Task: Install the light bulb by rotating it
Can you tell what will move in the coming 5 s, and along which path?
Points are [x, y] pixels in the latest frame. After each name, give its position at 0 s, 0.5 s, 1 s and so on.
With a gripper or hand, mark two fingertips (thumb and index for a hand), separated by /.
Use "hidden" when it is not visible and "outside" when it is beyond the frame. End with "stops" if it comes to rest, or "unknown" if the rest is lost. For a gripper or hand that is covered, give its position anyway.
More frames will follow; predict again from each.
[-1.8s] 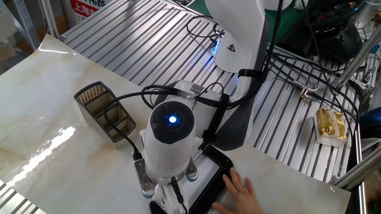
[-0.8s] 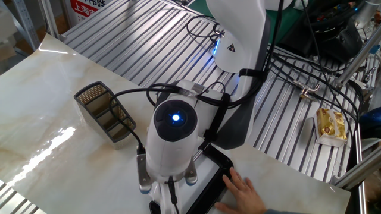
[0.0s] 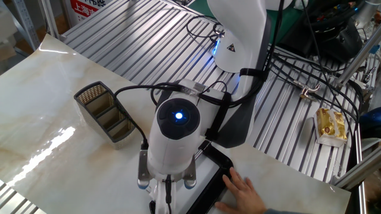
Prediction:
gripper: [162, 183]/[162, 200] [163, 183]/[160, 199] [163, 183]/[159, 199] [164, 183]/[158, 198] [164, 183]/[158, 198] [165, 183]/[157, 197] [166, 183]/[157, 197] [166, 183]/[157, 197] [167, 184]/[157, 197] [167, 184]/[157, 197] [179, 179]/[160, 202]

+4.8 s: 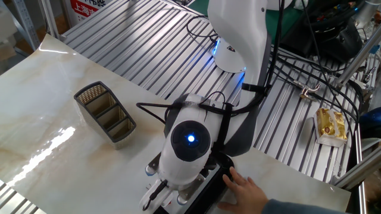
human hand: [218, 205]/[223, 175] [217, 205]/[223, 175] [215, 205]/[223, 174] [211, 209]/[223, 173] [207, 212]/[223, 173] [207, 212]/[223, 173] [207, 212]/[223, 173] [207, 212]/[223, 173] [210, 209]/[224, 175] [208, 209]/[224, 175] [209, 203]/[223, 170]
gripper: [167, 184]/[157, 197] [178, 179]/[160, 202] [177, 178]/[165, 205] [176, 178]/[170, 207] [177, 178]/[173, 207] [176, 178]/[174, 207] [175, 177]/[175, 206] [175, 177]/[175, 206] [175, 177]/[176, 205] [172, 175]/[175, 204] [177, 171]/[182, 200]

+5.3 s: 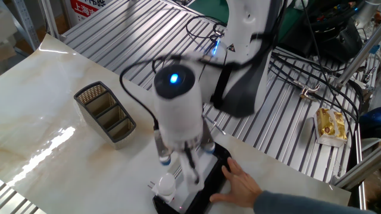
black C-clamp: [193, 178] [189, 160] stops
white light bulb: [167, 184] [158, 160] stops
white plug-in bulb socket: [164, 193] [158, 169] stops
human hand: [210, 199]/[223, 166] [203, 181]/[217, 151] [206, 182]/[217, 151] [215, 180]/[216, 152] [213, 198]/[203, 172] [202, 211]/[193, 184] [201, 212]/[193, 184] [202, 212]/[193, 184] [201, 205]/[188, 178] [201, 212]/[190, 182] [200, 211]/[190, 182]
gripper: [184, 156]/[192, 184] [180, 146]/[193, 172] [171, 134]/[189, 157] [157, 126]/[177, 147] [153, 137]/[175, 157] [149, 140]/[171, 159] [149, 144]/[170, 163] [147, 147]/[169, 166] [148, 148]/[169, 167] [146, 150]/[167, 168] [145, 152]/[166, 169]

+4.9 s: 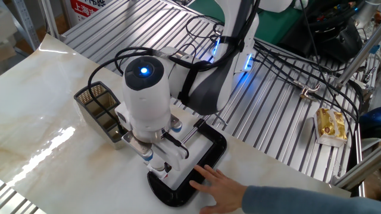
white light bulb: [158, 160] [158, 160] [158, 160] [158, 160] [158, 160] [157, 160] [160, 162] [163, 165] [166, 167] stops
white plug-in bulb socket: [158, 169] [158, 169] [158, 169] [158, 169] [158, 169] [158, 169] [160, 171] [163, 173] stops
human hand: [200, 212]/[190, 182] [200, 211]/[190, 182] [201, 210]/[190, 182] [201, 210]/[190, 182] [201, 210]/[190, 182] [201, 210]/[190, 182] [204, 211]/[192, 183] [207, 211]/[195, 184] stops
gripper: [146, 151]/[168, 169] [145, 152]/[166, 169] [146, 151]/[167, 167] [146, 152]/[167, 169] [146, 152]/[167, 169] [146, 152]/[167, 169] [151, 158]/[162, 167] [157, 162]/[168, 172] [160, 164]/[170, 174] stops

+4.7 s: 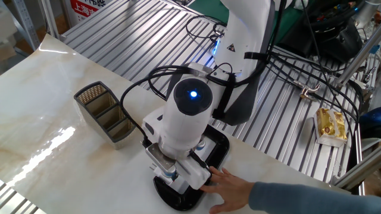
human hand: [210, 211]/[197, 185] [210, 211]/[197, 185] [210, 211]/[196, 184] [209, 211]/[196, 184] [208, 212]/[195, 184] [208, 212]/[195, 184] [208, 212]/[195, 184] [197, 202]/[188, 175] [186, 192]/[181, 166] [175, 183]/[173, 156] [164, 173]/[166, 147]
gripper: [162, 165]/[173, 177] [160, 166]/[170, 178] [158, 165]/[167, 178] [158, 162]/[165, 176] [159, 160]/[163, 175] [161, 159]/[162, 174] [164, 159]/[161, 174] [164, 160]/[159, 174] stops

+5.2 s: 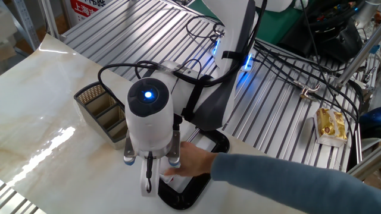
human hand: [164, 173]/[166, 147] [163, 174]/[166, 148] [163, 174]/[163, 150] [163, 174]/[159, 152] outside outside outside outside outside outside outside
gripper: [156, 155]/[154, 184] [149, 149]/[149, 178] [144, 143]/[146, 172] [135, 131]/[145, 158] [130, 122]/[145, 147] [130, 115]/[148, 138] [133, 116]/[156, 136] [134, 113]/[159, 131] [135, 112]/[159, 131] [135, 112]/[159, 131] [138, 114]/[156, 128]

